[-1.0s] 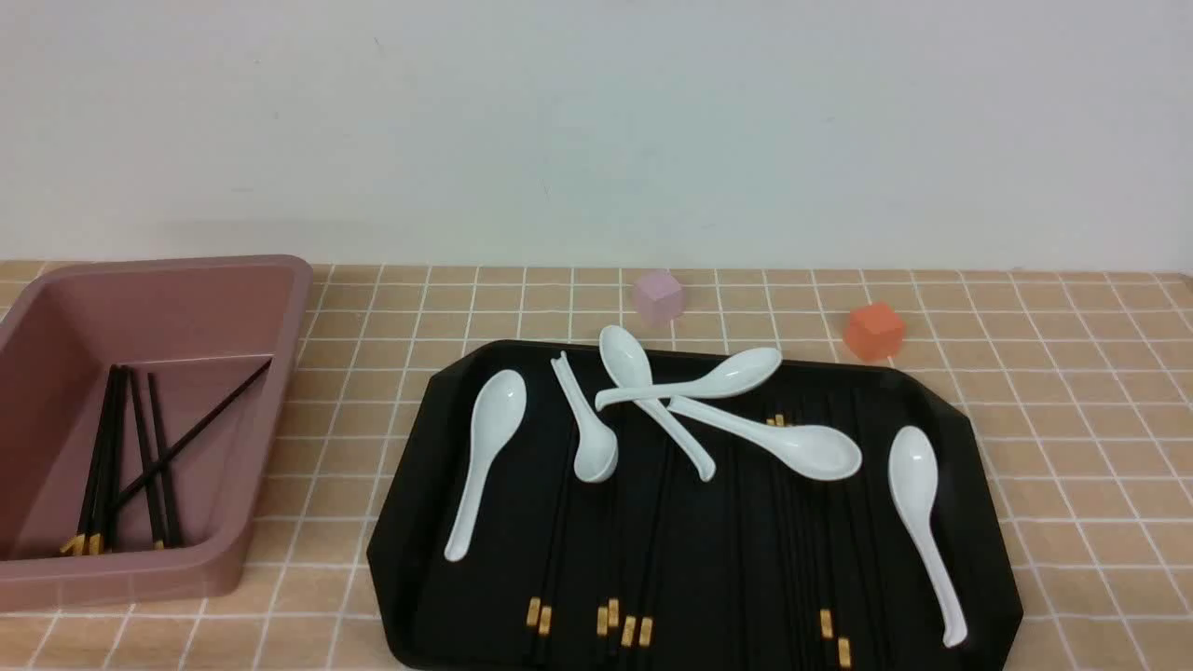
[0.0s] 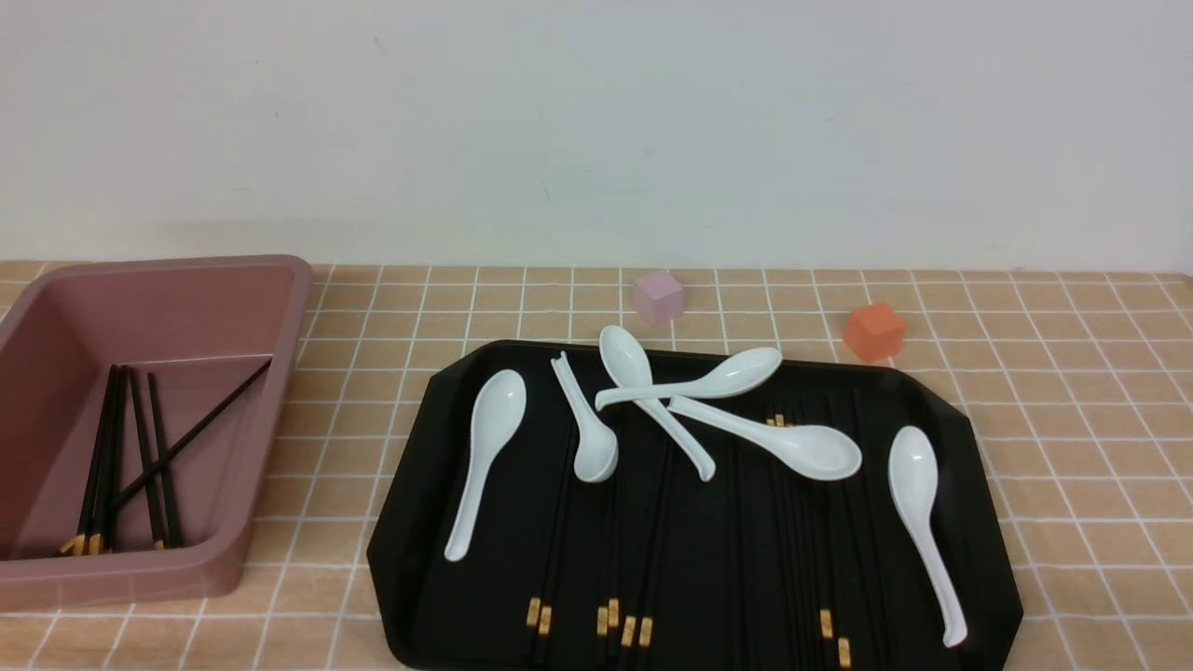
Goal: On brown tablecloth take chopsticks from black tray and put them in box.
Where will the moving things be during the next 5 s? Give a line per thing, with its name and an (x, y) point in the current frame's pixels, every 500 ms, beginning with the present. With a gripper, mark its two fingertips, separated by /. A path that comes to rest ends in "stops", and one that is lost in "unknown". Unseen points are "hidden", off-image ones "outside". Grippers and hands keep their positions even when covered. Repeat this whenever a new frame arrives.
black chopstick with gold band: (550, 514) (550, 514) (550, 514) (550, 514) (550, 514) (550, 514) (550, 514) (550, 514) (550, 514) (552, 508) (514, 442)
black chopstick with gold band: (559, 520) (559, 520) (559, 520) (559, 520) (559, 520) (559, 520) (559, 520) (559, 520) (559, 520) (559, 514) (523, 447)
white soup spoon: (589, 429) (589, 429) (589, 429) (589, 429) (589, 429) (589, 429) (589, 429) (589, 429) (589, 429) (594, 433) (616, 440)
robot's left gripper: outside outside outside/(86, 669) (12, 612)/outside (183, 449)/(183, 449) (507, 586)/(508, 586) (566, 538)/(579, 537) (526, 588)/(575, 591) (528, 609)/(576, 613) (539, 618)/(560, 619) (530, 575)/(552, 574)

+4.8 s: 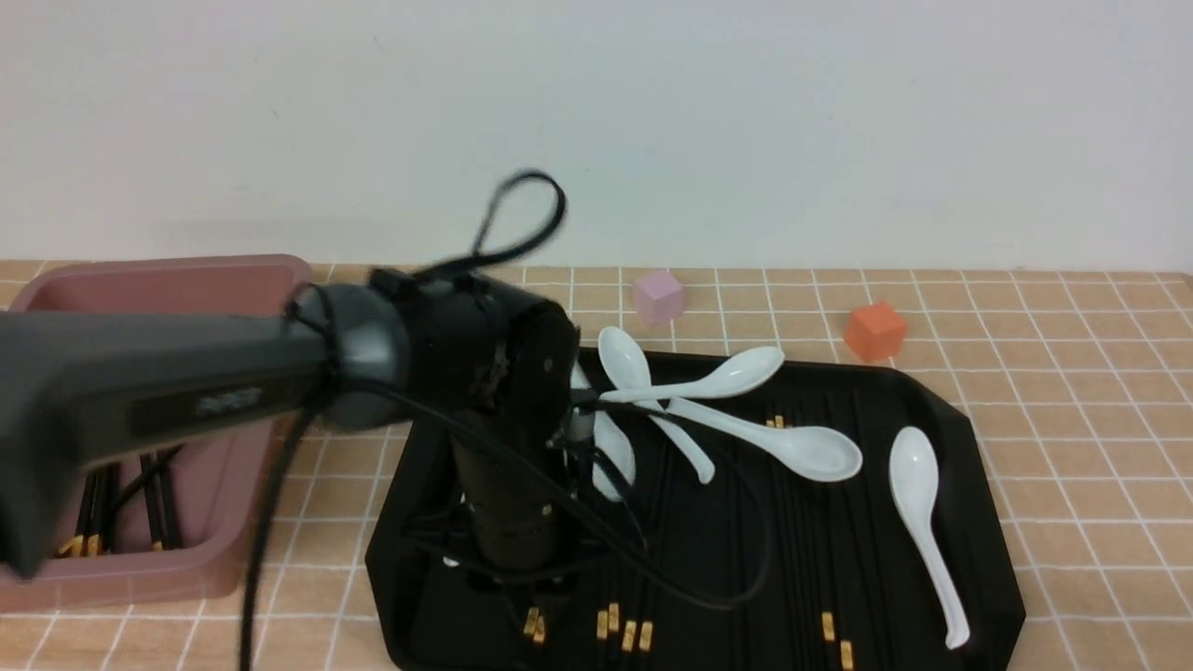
black chopstick with gold band: (552, 498) (457, 358) (58, 283) (153, 393) (151, 455) stops
black chopstick with gold band: (559, 503) (468, 363) (71, 285) (162, 399) (171, 458) stops
white soup spoon: (604, 440) (634, 440) stops
robot's left gripper: (536, 615)/(558, 616) (436, 467)/(460, 462) (62, 386)/(87, 378) (121, 467)/(156, 460) (86, 455)/(110, 450) (87, 452)/(87, 452) (137, 626)/(137, 626) (65, 563)/(65, 563) outside outside outside

